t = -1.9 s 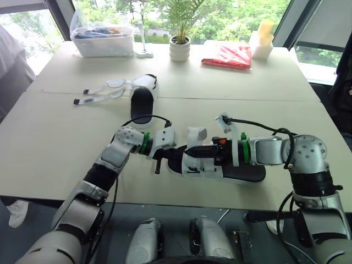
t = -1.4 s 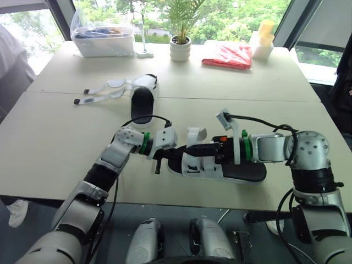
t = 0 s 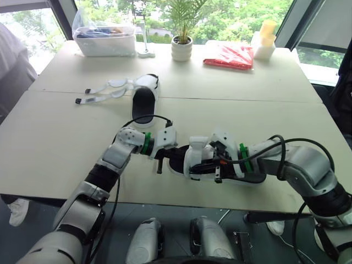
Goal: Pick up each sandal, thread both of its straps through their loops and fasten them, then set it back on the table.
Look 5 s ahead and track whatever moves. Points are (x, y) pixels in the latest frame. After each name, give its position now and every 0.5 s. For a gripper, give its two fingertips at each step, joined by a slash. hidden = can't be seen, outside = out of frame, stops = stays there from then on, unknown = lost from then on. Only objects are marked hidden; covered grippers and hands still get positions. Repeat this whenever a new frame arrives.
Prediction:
right gripper: (189, 171)/(190, 168) (188, 177)/(193, 171) (188, 182)/(197, 174) (188, 189)/(200, 178) (192, 199)/(200, 190) (196, 210)/(200, 203) (196, 192)/(201, 185) (194, 155)/(204, 147) (186, 148)/(194, 135) (180, 152)/(182, 147) (187, 142)/(188, 140)

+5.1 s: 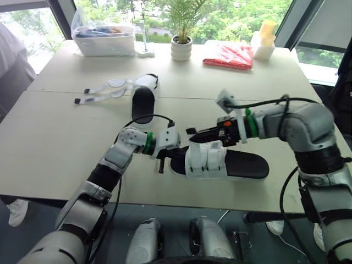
white and black sandal: (218, 163) (218, 161) (217, 160) (217, 160) (218, 160) (220, 162) (221, 165) (230, 152) (248, 125) (250, 128) (253, 130)
left gripper: (193, 157)/(193, 153) (194, 156)/(194, 152) (194, 156)/(194, 152) (194, 156)/(194, 152) (178, 156)/(178, 145) (167, 156)/(166, 137) (164, 156)/(164, 133) (164, 153)/(164, 127) (170, 143)/(167, 119) (167, 126)/(156, 108) (166, 105)/(153, 95)
right gripper: (189, 140)/(190, 137) (192, 140)/(193, 138) (195, 135)/(199, 129) (195, 136)/(198, 130) (206, 132)/(207, 129) (211, 135)/(213, 132) (205, 150)/(208, 148) (211, 141)/(215, 140) (233, 107)/(238, 106) (239, 125)/(255, 115) (228, 128)/(249, 110)

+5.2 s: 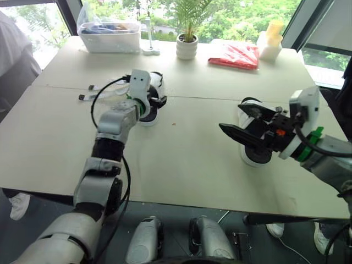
white and black sandal: (148, 98) (149, 98) (150, 99) (151, 146) (155, 153) (155, 153) (153, 149) (154, 147) (158, 156) (155, 156) (137, 151)
left gripper: (167, 97)/(155, 91) (162, 86)/(156, 86) (159, 91)/(156, 90) (155, 147)/(153, 143) (153, 167)/(150, 155) (176, 157)/(172, 153) (175, 155)/(171, 153) (171, 160)/(169, 157) (177, 168)/(175, 165) (176, 165)/(173, 162) (154, 164)/(152, 161)
right gripper: (219, 124)/(238, 105) (214, 129)/(233, 111) (217, 136)/(237, 119) (214, 152)/(228, 131) (211, 171)/(220, 145) (212, 164)/(222, 139) (212, 163)/(224, 138) (212, 165)/(224, 142) stops

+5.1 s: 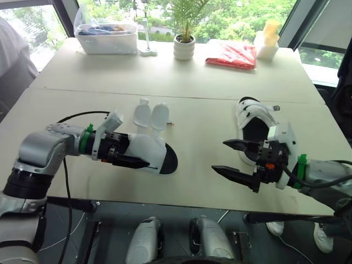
white and black sandal: (133, 150) (159, 154) (159, 154) (160, 154) (160, 155) (161, 155) (159, 156) (158, 158) stops
left gripper: (150, 164)/(148, 161) (177, 166)/(174, 163) (171, 144)/(169, 142) (165, 123)/(164, 121) (167, 115)/(167, 113) (176, 117)/(175, 116) (175, 125)/(174, 123) (172, 135)/(170, 133) (171, 132)/(169, 130) (174, 111)/(173, 109) (175, 100)/(174, 98)
right gripper: (211, 166)/(222, 142) (211, 162)/(222, 138) (201, 164)/(208, 148) (191, 166)/(194, 159) (188, 167)/(189, 163) stops

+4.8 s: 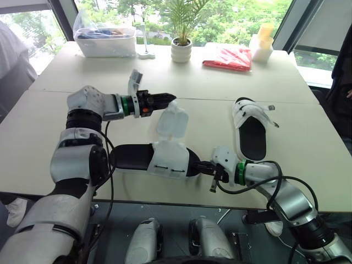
left gripper: (176, 98)/(175, 96) (174, 102)/(173, 100) (168, 133)/(166, 129) (164, 150)/(163, 146) (164, 145)/(163, 142) (165, 141)/(164, 138) (160, 141)/(158, 137) (151, 144)/(148, 138) (143, 147)/(138, 139) (152, 146)/(148, 139) (166, 143)/(163, 138)

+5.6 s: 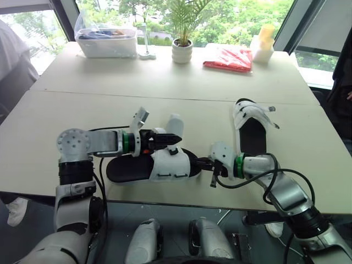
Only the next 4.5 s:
left gripper: (182, 140)/(181, 137) (174, 149)/(173, 147) (169, 171)/(170, 169) (169, 168)/(170, 166) (171, 162)/(171, 160) (172, 155)/(172, 152) (173, 150)/(173, 148) (171, 159)/(171, 157) (168, 168)/(169, 166) (171, 171)/(172, 169)

